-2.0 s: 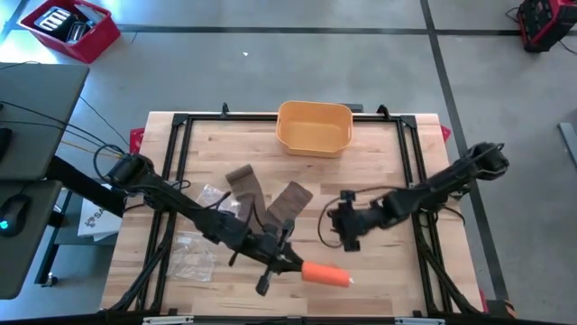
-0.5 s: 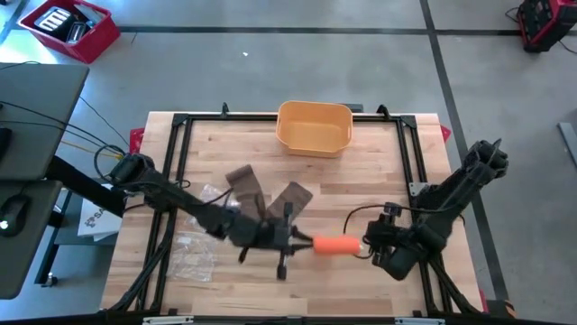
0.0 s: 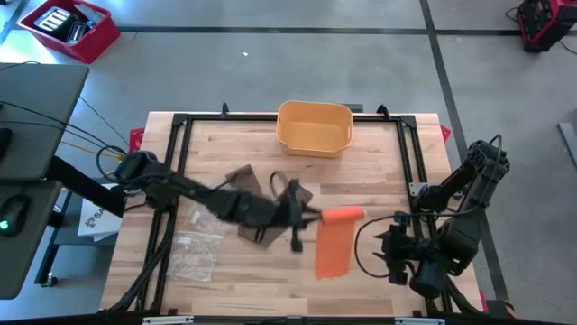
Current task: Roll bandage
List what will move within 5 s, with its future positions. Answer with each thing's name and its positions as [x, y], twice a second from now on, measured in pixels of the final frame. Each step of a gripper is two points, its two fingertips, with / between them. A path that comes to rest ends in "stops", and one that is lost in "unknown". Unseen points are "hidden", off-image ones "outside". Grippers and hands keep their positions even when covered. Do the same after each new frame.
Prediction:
orange bandage: [336, 240] [315, 203] [314, 205] [317, 212] [322, 219] [319, 224] [304, 238] [307, 236] [309, 222] stops
robot's left gripper: [329, 212]/[329, 212] [310, 178]/[310, 178] [307, 180]/[307, 180] [305, 183]/[305, 183] [304, 187]/[304, 187] [293, 247]/[293, 247] [288, 263]/[288, 263] [296, 242]/[296, 242] [298, 220]/[298, 220] stops
robot's right gripper: [374, 252]/[375, 239] [349, 266]/[346, 253] [318, 244]/[316, 234] [323, 246]/[323, 245] [352, 262]/[352, 262] [350, 184]/[350, 184] [316, 204]/[316, 204] [319, 218]/[319, 210] [343, 218]/[342, 207] [337, 219]/[337, 208] [337, 228]/[336, 216]

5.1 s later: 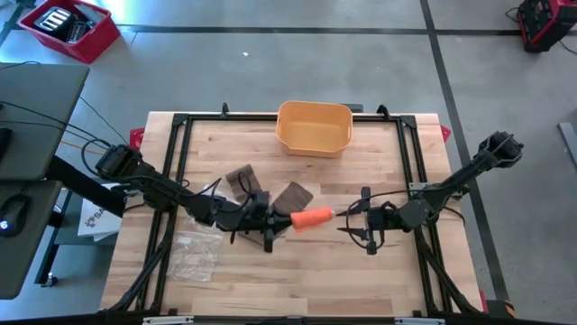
orange bandage: [311, 218] [310, 222] [310, 224] [310, 225] [310, 226] [310, 222] [311, 219] [310, 219] [309, 219] [314, 222] [333, 244]
robot's left gripper: [299, 220]/[299, 220] [299, 221]/[299, 221] [298, 223]/[298, 223] [298, 224]/[298, 224] [298, 223]/[298, 223] [299, 221]/[299, 221] [299, 219]/[299, 219] [299, 219]/[299, 219] [299, 219]/[299, 219] [290, 210]/[292, 217] [284, 230]/[283, 241]
robot's right gripper: [337, 228]/[336, 216] [330, 231]/[328, 219] [332, 228]/[331, 216] [332, 233]/[331, 221] [330, 233]/[327, 221] [328, 228]/[328, 216] [329, 223]/[330, 211] [329, 226]/[330, 214] [326, 220]/[326, 216] [329, 220]/[329, 220] [348, 238]/[348, 238]

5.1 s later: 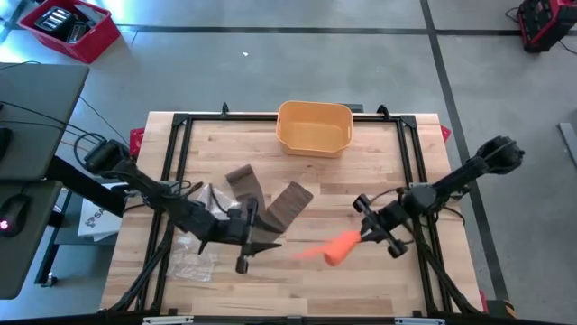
orange bandage: [336, 248] [337, 248] [322, 230] [317, 224] [315, 220] [313, 217] [311, 215] [310, 213] [313, 210] [316, 205] [315, 216]
robot's left gripper: [284, 233]/[283, 244] [303, 235]/[302, 247] [309, 220]/[309, 233] [303, 219]/[302, 231] [293, 204]/[293, 216] [294, 215]/[296, 226] [305, 199]/[308, 208] [298, 193]/[299, 194] [304, 213]/[305, 217] [307, 233]/[307, 233] [313, 241]/[313, 241]
robot's right gripper: [356, 240]/[356, 240] [353, 234]/[353, 234] [340, 224]/[340, 224] [335, 220]/[335, 220] [334, 216]/[334, 216] [330, 215]/[330, 215] [331, 218]/[331, 218] [332, 223]/[332, 223] [331, 210]/[331, 210] [336, 187]/[336, 187] [331, 194]/[331, 194]

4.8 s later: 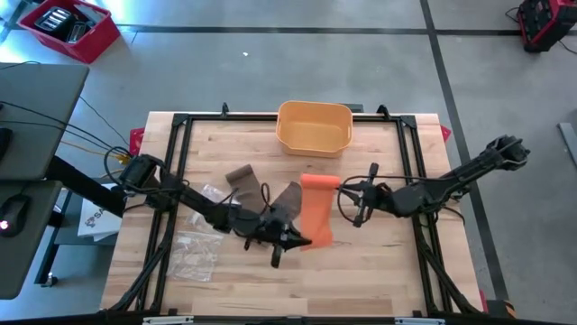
orange bandage: [317, 209] [312, 225] [315, 221] [291, 209] [267, 198] [252, 190] stops
robot's left gripper: [312, 243]/[312, 243] [315, 227]/[315, 227] [307, 206]/[307, 206] [314, 200]/[315, 203] [316, 201]/[319, 207] [318, 223]/[318, 231] [258, 187]/[262, 193] [241, 211]/[245, 217] [246, 217]/[248, 220] [241, 212]/[242, 217] [242, 210]/[242, 213]
robot's right gripper: [335, 186]/[335, 186] [326, 217]/[326, 217] [334, 237]/[334, 237] [334, 246]/[334, 246] [334, 243]/[334, 243] [333, 232]/[333, 232] [326, 222]/[326, 222] [307, 214]/[307, 205] [302, 228]/[301, 219] stops

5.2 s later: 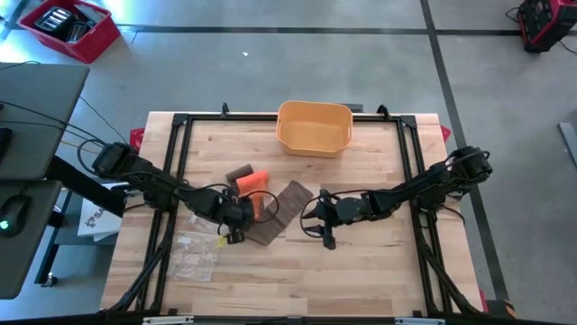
orange bandage: [252, 193] [261, 209] [274, 239] [278, 247] [277, 246] [278, 246] [278, 246] [278, 245] [280, 242] [283, 244] [285, 250]
robot's left gripper: [244, 217]/[244, 217] [269, 238]/[269, 238] [293, 288]/[293, 288] [294, 288]/[293, 294] [266, 238]/[268, 247] [257, 215]/[260, 225] [254, 210]/[257, 219] [256, 209]/[258, 214] [265, 200]/[266, 204] [269, 213]/[270, 218] [282, 225]/[282, 230]
robot's right gripper: [303, 228]/[302, 219] [303, 228]/[302, 219] [303, 230]/[303, 221] [302, 223]/[302, 214] [300, 217]/[300, 208] [300, 219]/[301, 210] [301, 219]/[301, 210] [302, 221]/[302, 211] [310, 216]/[311, 206] [310, 223]/[310, 212] [310, 232]/[309, 221]

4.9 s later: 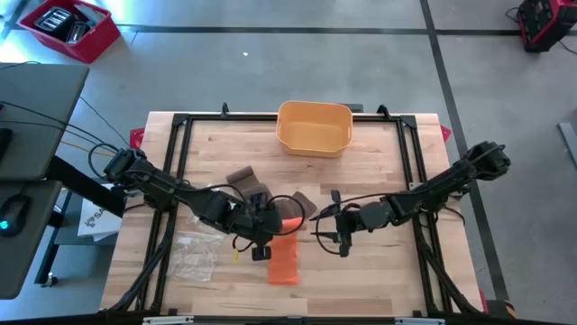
orange bandage: [284, 250] [287, 249] [291, 248] [291, 249] [291, 249] [310, 232] [332, 237] [327, 237] [327, 235] [327, 233] [335, 217]
robot's left gripper: [280, 224]/[280, 229] [285, 223]/[286, 228] [286, 221]/[287, 226] [288, 222]/[289, 227] [289, 222]/[290, 227] [279, 204]/[282, 216] [301, 206]/[303, 220] [300, 209]/[302, 223] [292, 202]/[295, 213] [298, 204]/[301, 212] [303, 214]/[305, 222]
robot's right gripper: [310, 232]/[309, 221] [310, 227]/[310, 215] [312, 227]/[313, 215] [310, 225]/[310, 218] [310, 224]/[310, 223] [333, 211]/[333, 211] [353, 207]/[353, 207] [347, 214]/[347, 214] [341, 228]/[341, 221] [327, 261]/[325, 254] [329, 252]/[329, 252]

